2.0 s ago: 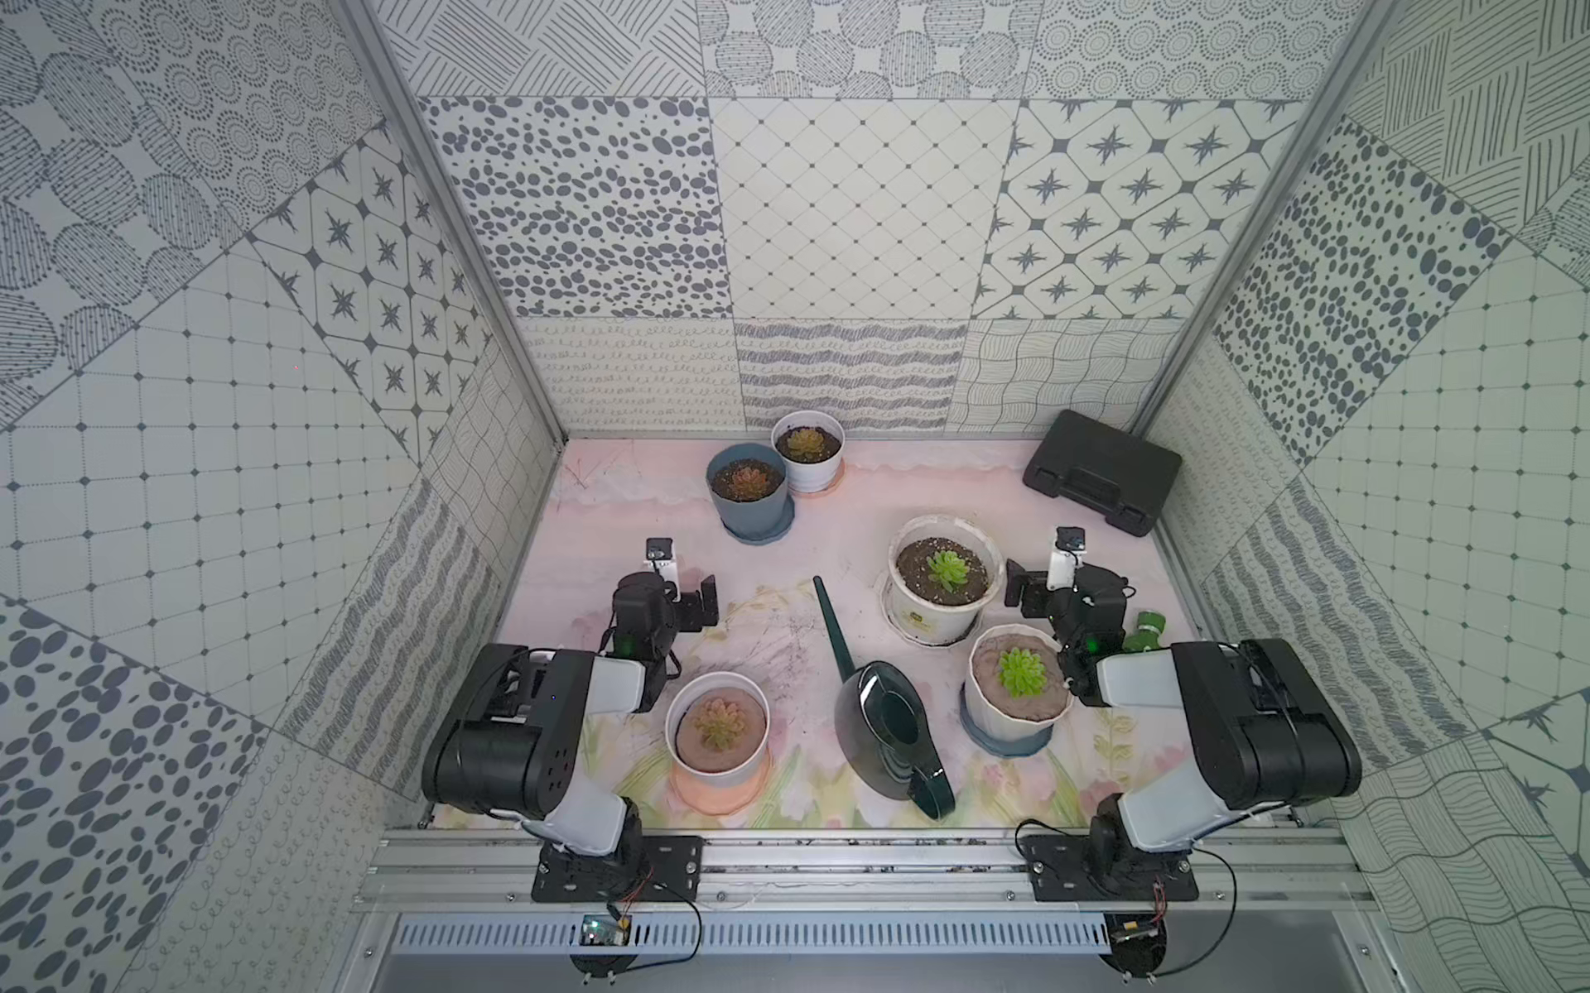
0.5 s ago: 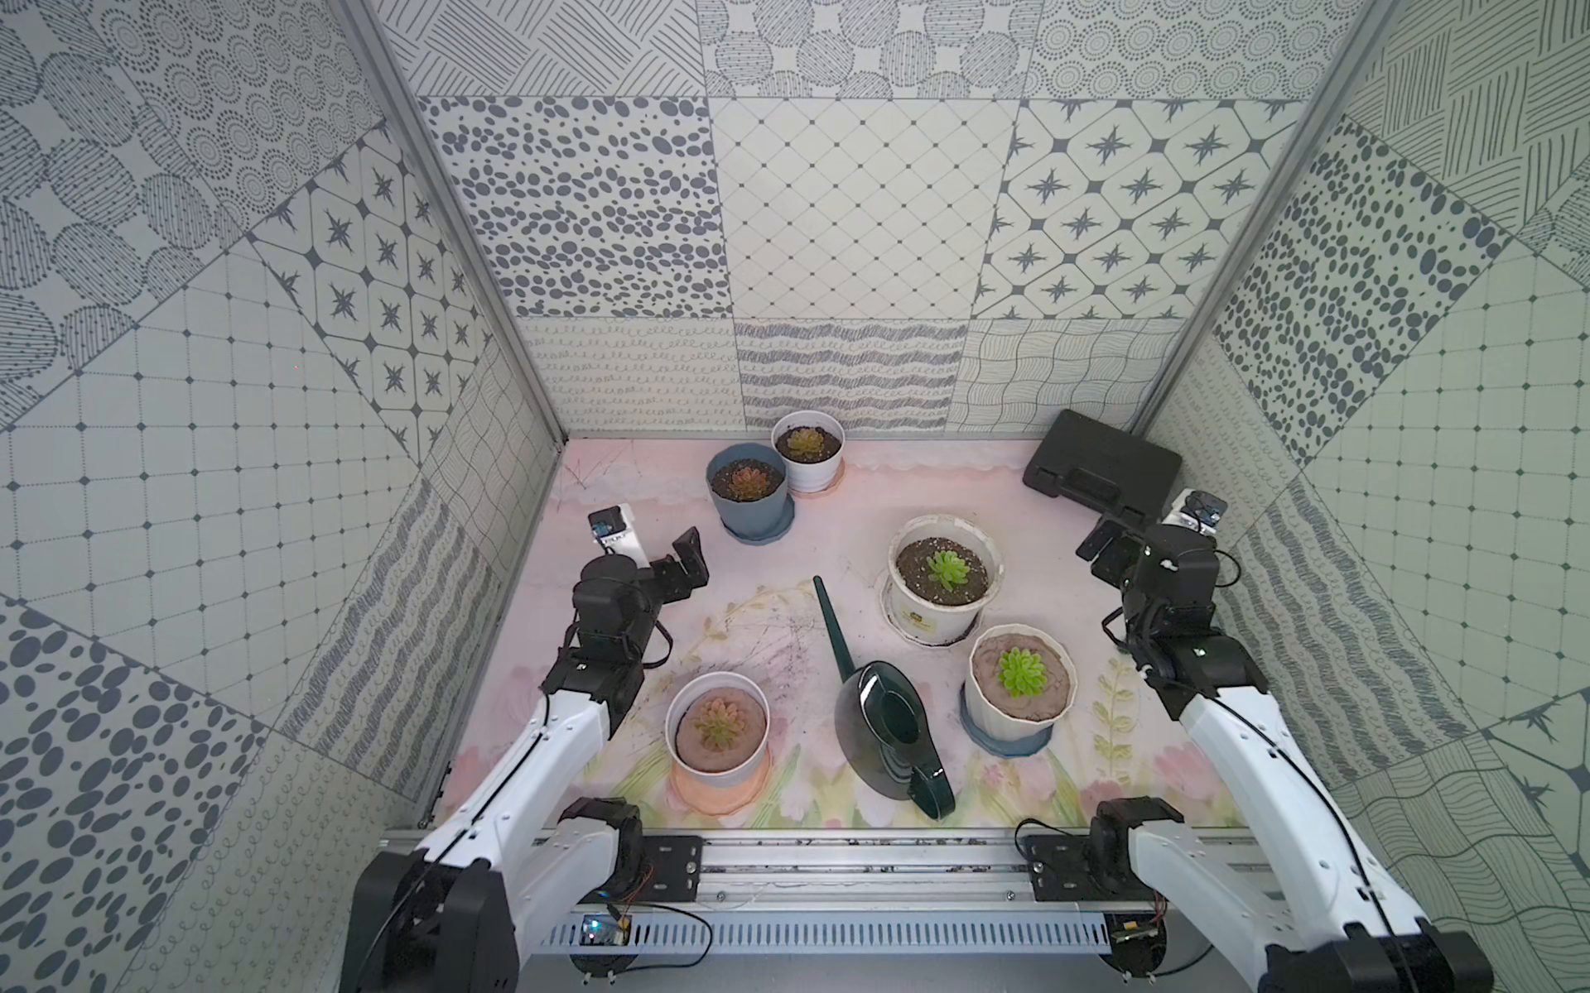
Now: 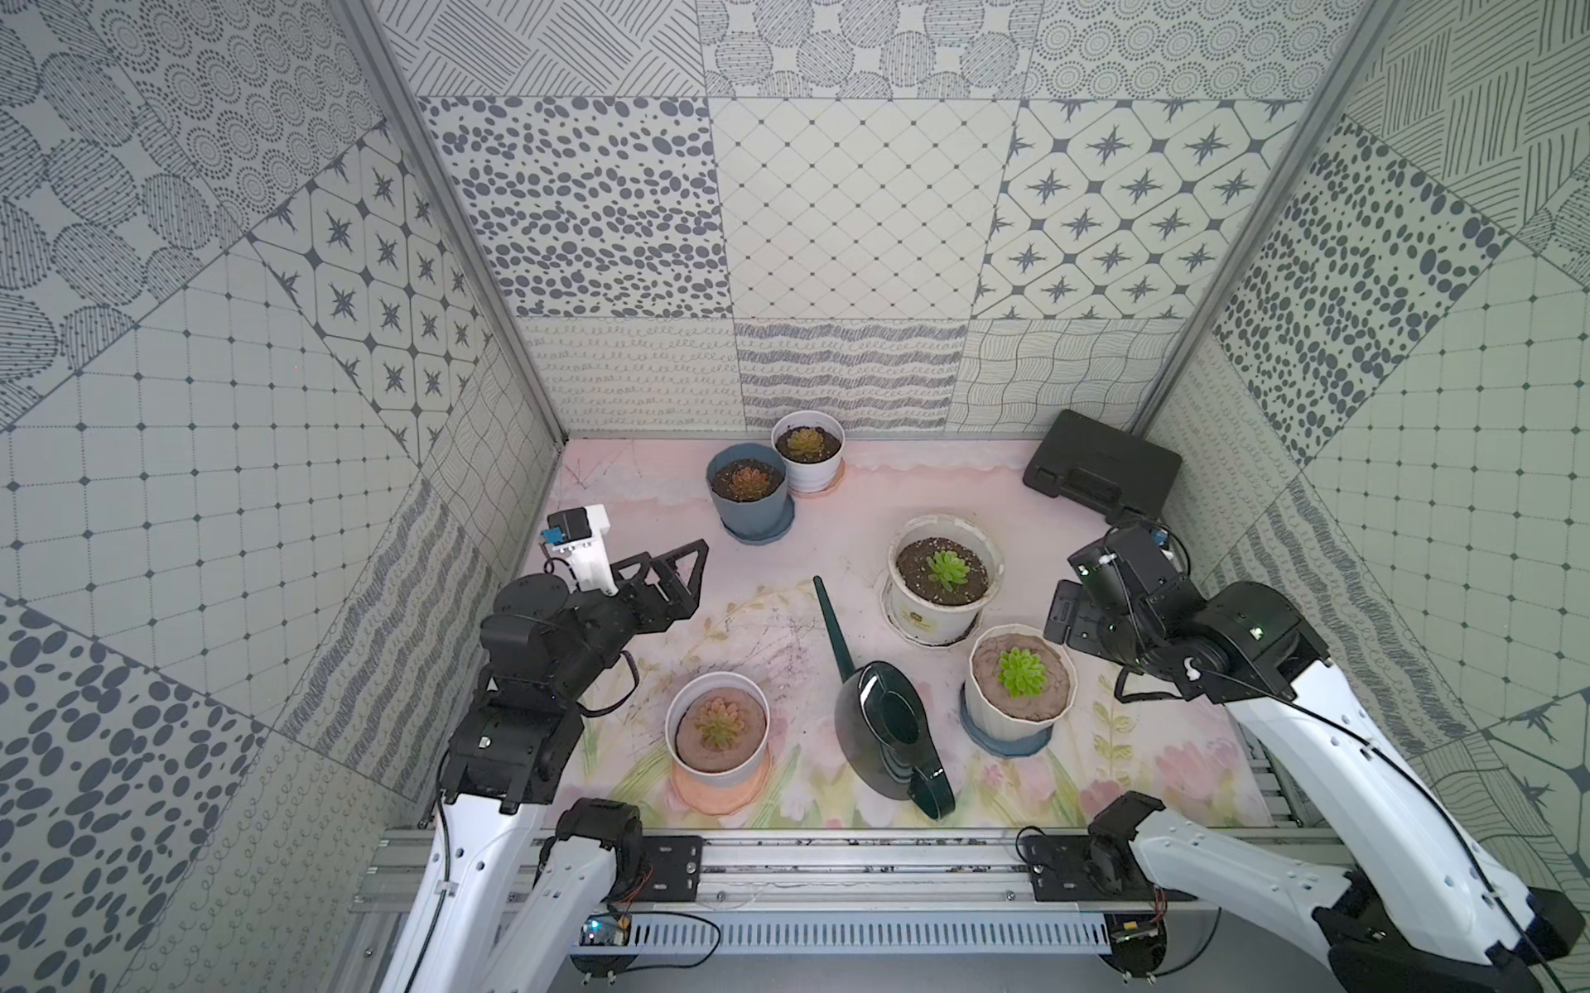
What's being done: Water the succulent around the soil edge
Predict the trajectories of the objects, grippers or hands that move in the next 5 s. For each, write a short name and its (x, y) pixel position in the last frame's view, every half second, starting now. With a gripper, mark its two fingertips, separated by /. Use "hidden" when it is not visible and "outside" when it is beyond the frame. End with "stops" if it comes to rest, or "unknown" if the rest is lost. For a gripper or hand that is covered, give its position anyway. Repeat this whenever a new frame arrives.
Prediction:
cream succulent pot with blue saucer: (1014, 690) (1014, 690) (1017, 686) (1025, 676) (1028, 655) (1031, 634) (1033, 612) (1036, 608) (1038, 604) (1038, 578) (1038, 566)
robot's left gripper: (650, 554)/(703, 544) (667, 616)/(719, 610) (667, 623)/(721, 619) stops
robot's right gripper: (1061, 610)/(1143, 637) (981, 755)/(1060, 762) (964, 759)/(1035, 785) (964, 732)/(1027, 765) (992, 689)/(1055, 719) (997, 633)/(1062, 646) (1017, 641)/(1081, 663) (1007, 670)/(1067, 697) (1003, 665)/(1058, 694) (1010, 625)/(1059, 657) (1011, 606)/(1059, 636)

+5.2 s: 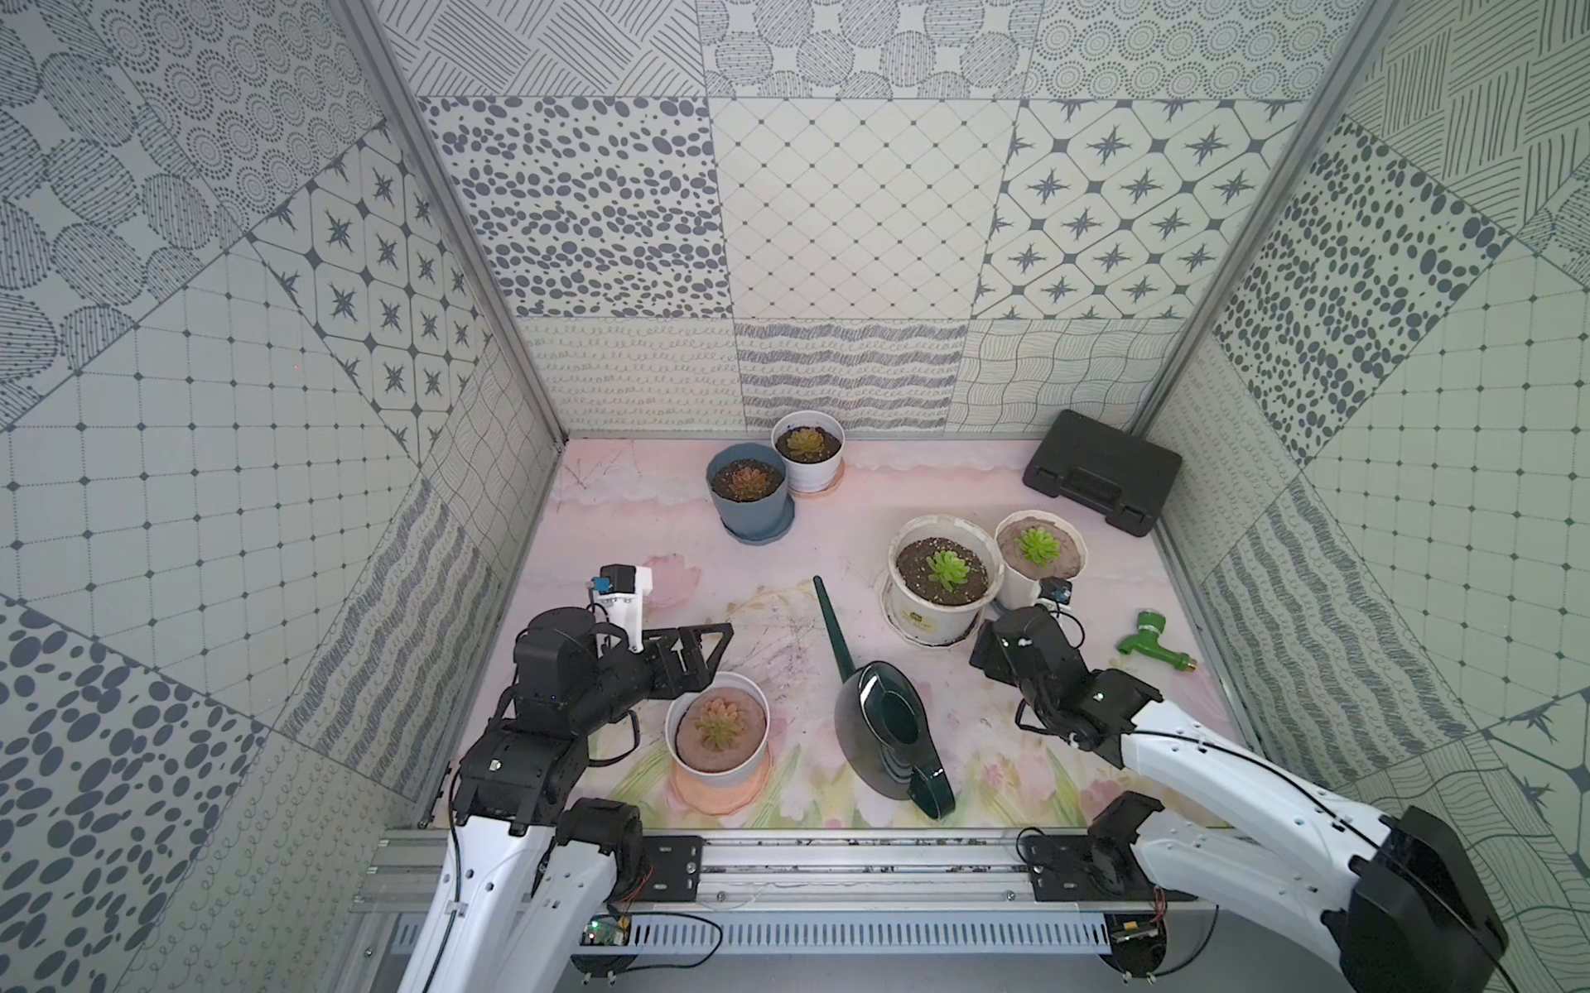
white pot with reddish succulent: (718, 737) (718, 737) (718, 737) (718, 737) (718, 737) (718, 737) (718, 737) (718, 737) (719, 733) (730, 714) (748, 658)
robot's left gripper: (677, 631)/(728, 628) (674, 641)/(724, 624) (632, 709)/(697, 679) (645, 745)/(721, 729) (642, 763)/(689, 742) (633, 759)/(654, 743) (669, 709)/(682, 702) (661, 729)/(675, 722) (668, 737)/(672, 736) (671, 726)/(675, 725) (701, 658)/(704, 657)
robot's right gripper: (984, 627)/(1040, 646) (966, 620)/(1030, 605) (936, 655)/(991, 620) (930, 666)/(981, 629) (927, 668)/(977, 631) (924, 667)/(973, 630) (921, 669)/(970, 631) (916, 679)/(961, 639) stops

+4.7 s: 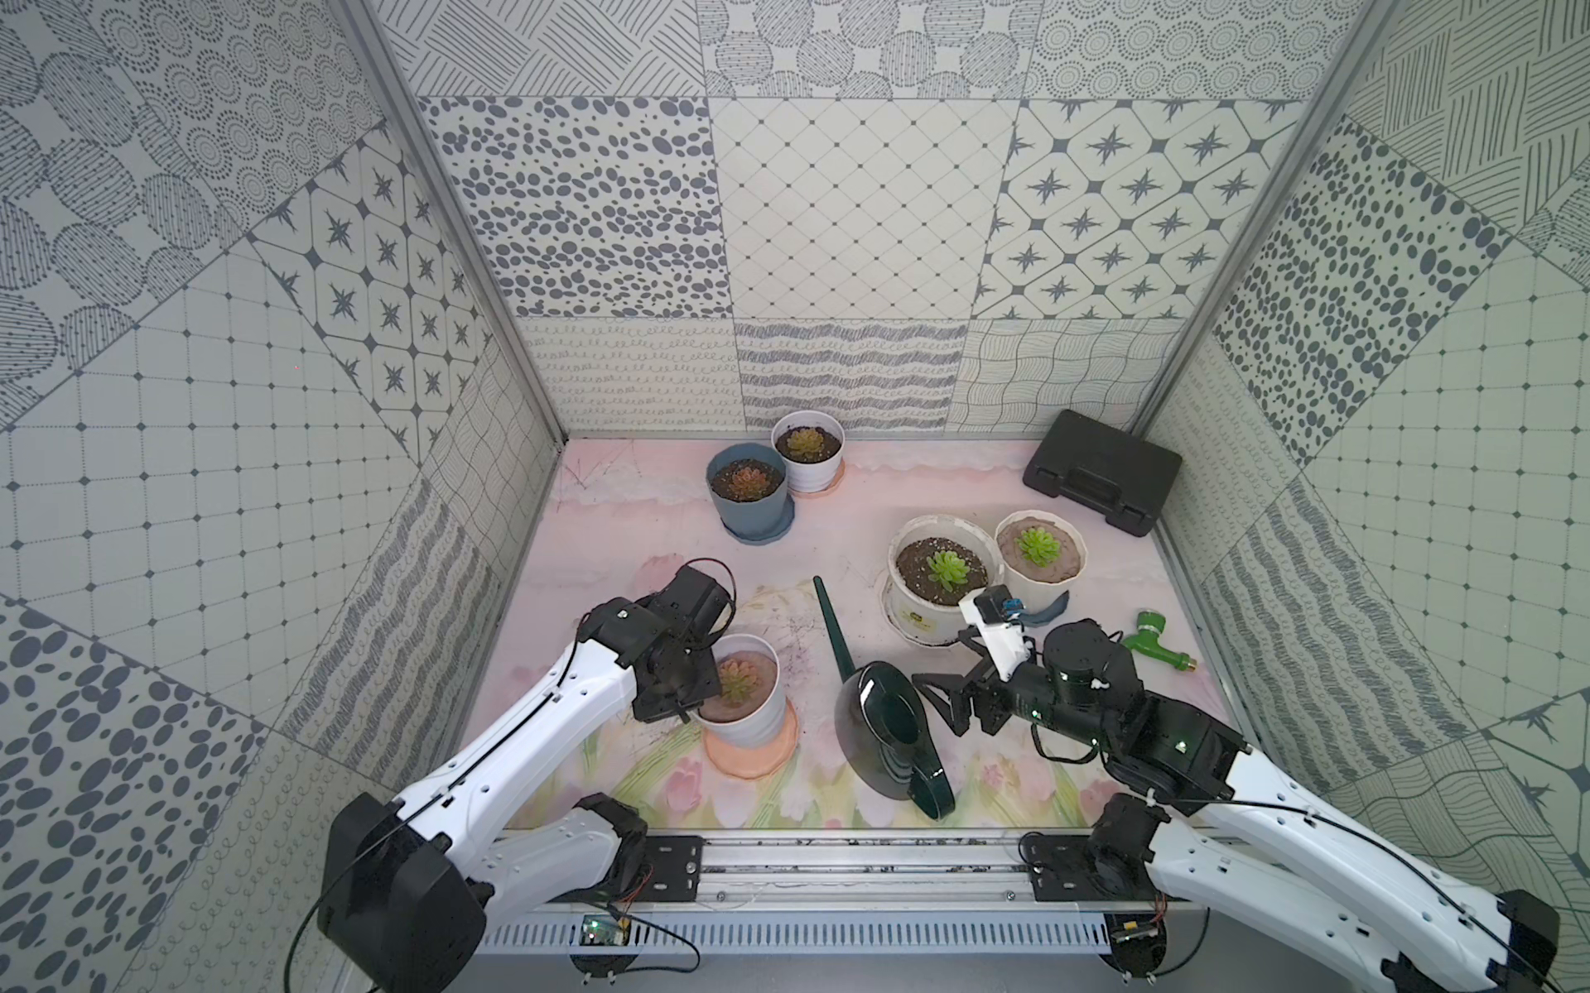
white pot with reddish succulent: (740, 698) (755, 623) (778, 568) (822, 561) (829, 552) (826, 560) (829, 591) (838, 586) stops
robot's left gripper: (686, 697)/(690, 696) (705, 619)/(708, 618) (737, 560)/(740, 559) (795, 544)/(797, 543) (788, 535)/(790, 535) (781, 538)/(784, 538) (789, 575)/(792, 575) (798, 568)/(800, 568) (801, 560)/(806, 560) (791, 549)/(810, 552) (741, 500)/(771, 500)

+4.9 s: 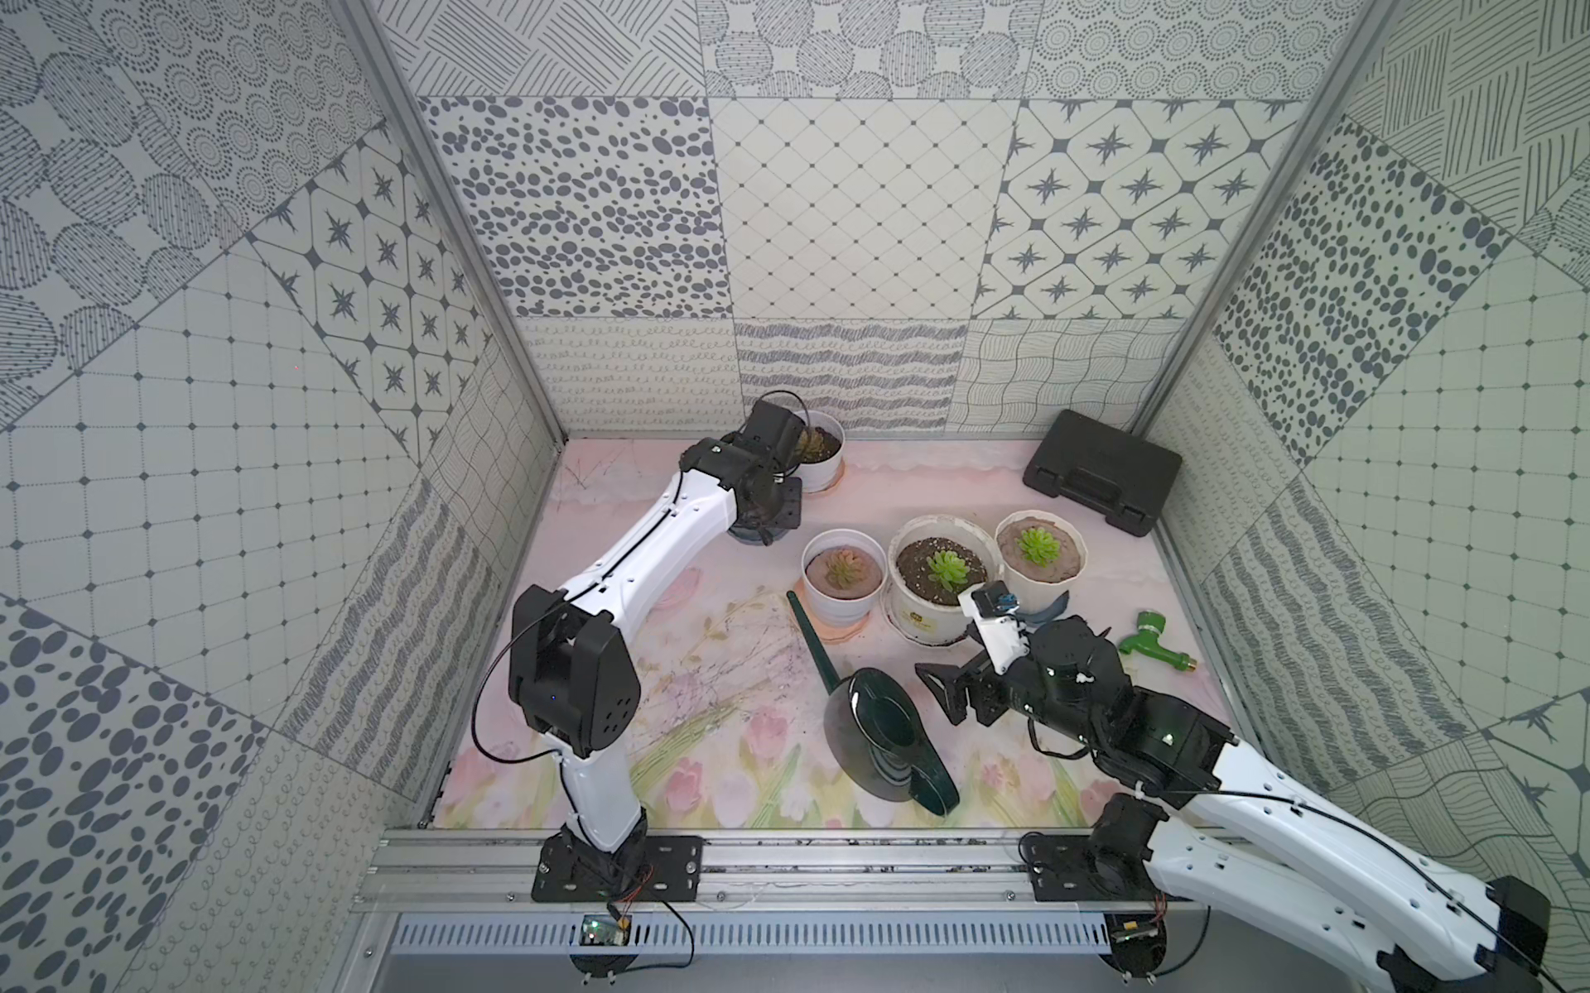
blue succulent pot: (750, 492) (750, 492) (750, 492) (748, 497) (739, 507) (732, 542) (726, 592) (736, 605) (743, 597) (747, 583) (746, 578)
robot's left gripper: (760, 511)/(790, 512) (687, 492)/(712, 487) (693, 488)/(713, 482) (705, 485)/(708, 484) (697, 493)/(700, 493) (694, 525)/(698, 525) (682, 576)/(685, 576) (692, 589)/(696, 589) (699, 578)/(703, 578) (699, 558)/(709, 558) (672, 514)/(704, 511)

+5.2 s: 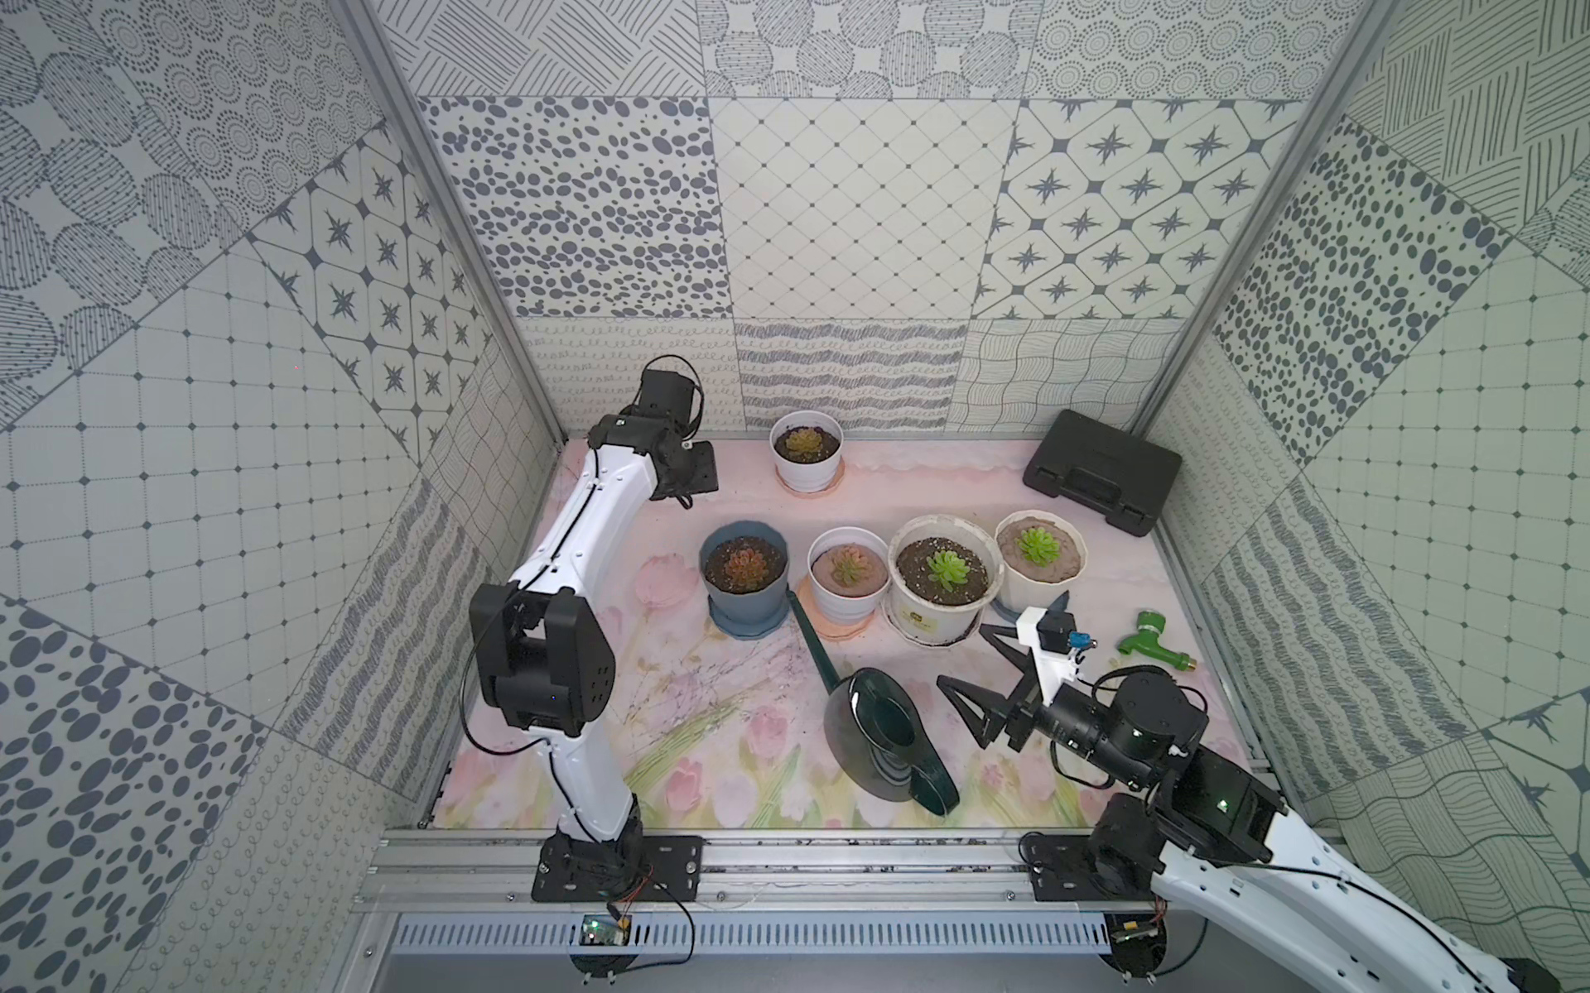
white pot with yellowish succulent: (807, 452) (807, 452) (807, 452) (807, 452) (807, 453) (802, 459) (755, 474) (688, 496) (639, 549) (631, 596) (643, 598)
robot's left gripper: (677, 483)/(710, 479) (732, 438)/(757, 432) (762, 444)/(784, 439) (770, 443)/(781, 441) (775, 444)/(780, 443) (767, 446)/(770, 446) (714, 463)/(717, 462) (646, 495)/(648, 494) (593, 552)/(596, 551) (583, 594)/(587, 593) (596, 604)/(599, 602)

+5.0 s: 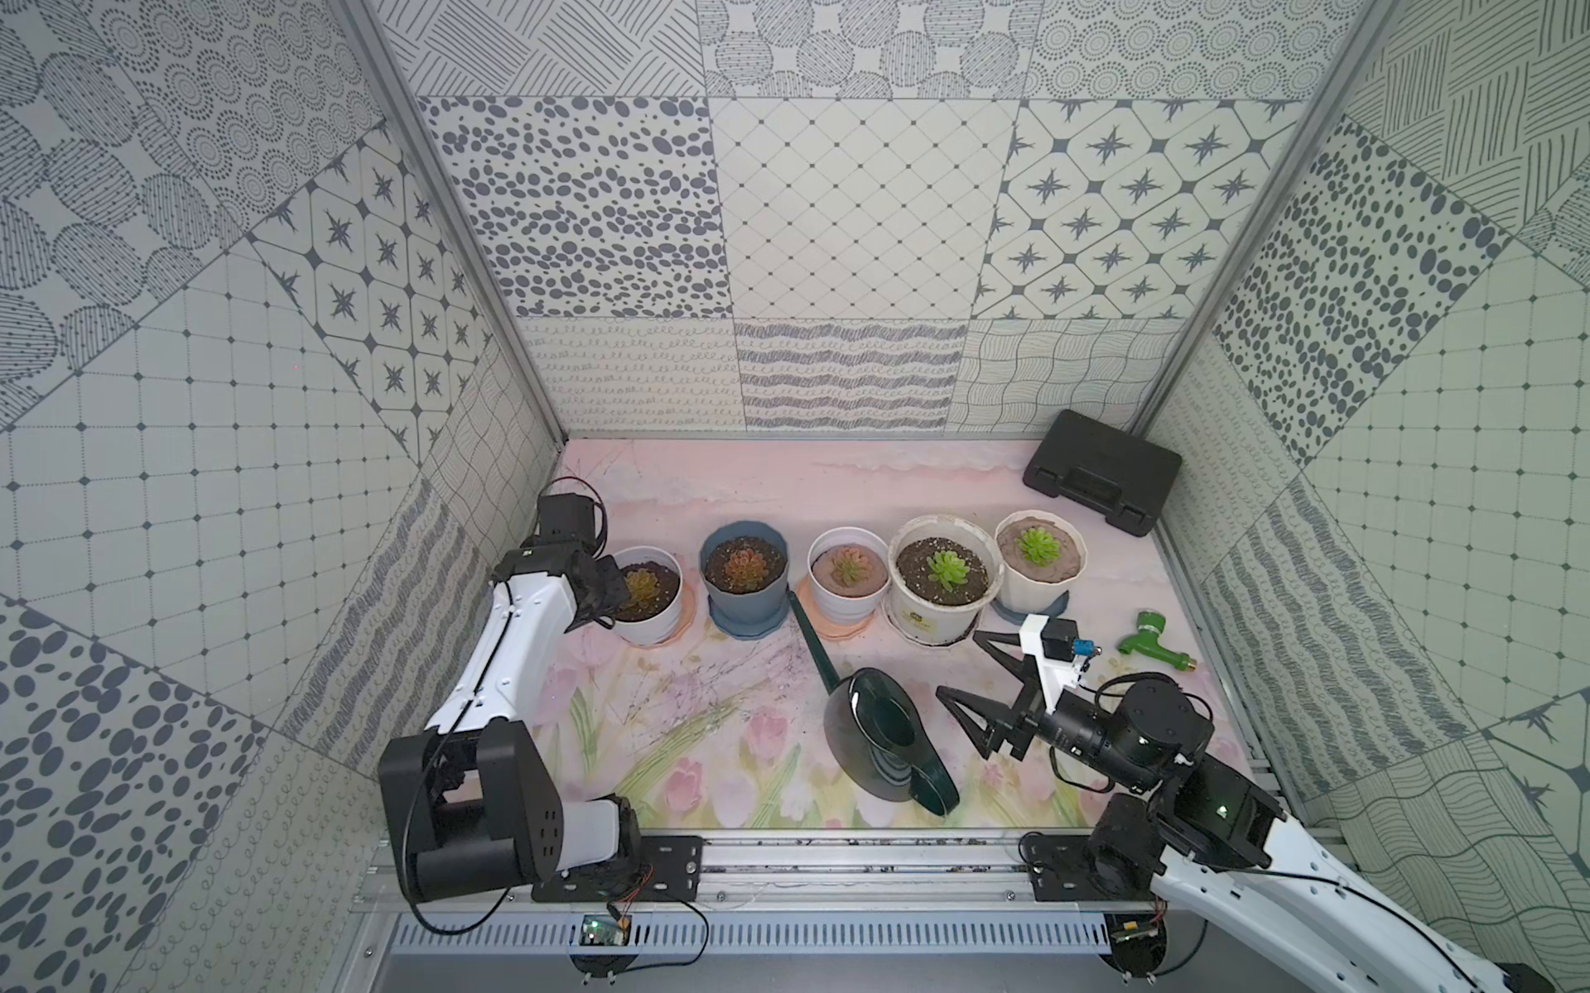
dark green watering can: (879, 727) (879, 727) (879, 727) (879, 727) (879, 727) (880, 726) (881, 723) (895, 699) (974, 570) (1090, 497) (1128, 519)
robot's left gripper: (596, 604)/(599, 602) (601, 593)/(610, 588) (594, 587)/(638, 563) (625, 617)/(684, 597) (637, 623)/(694, 607) (640, 625)/(697, 609) (642, 626)/(698, 610) (642, 626)/(698, 610) (636, 624)/(693, 610) (642, 624)/(700, 617) (665, 630)/(724, 642)
robot's right gripper: (937, 691)/(971, 639) (919, 692)/(956, 644) (909, 731)/(953, 673) (910, 807)/(953, 744) (907, 812)/(951, 758) (911, 792)/(945, 761) (928, 776)/(942, 763) (926, 764)/(940, 748) (1008, 622)/(1027, 609) (1135, 528)/(1159, 519) (1182, 551)/(1209, 547)

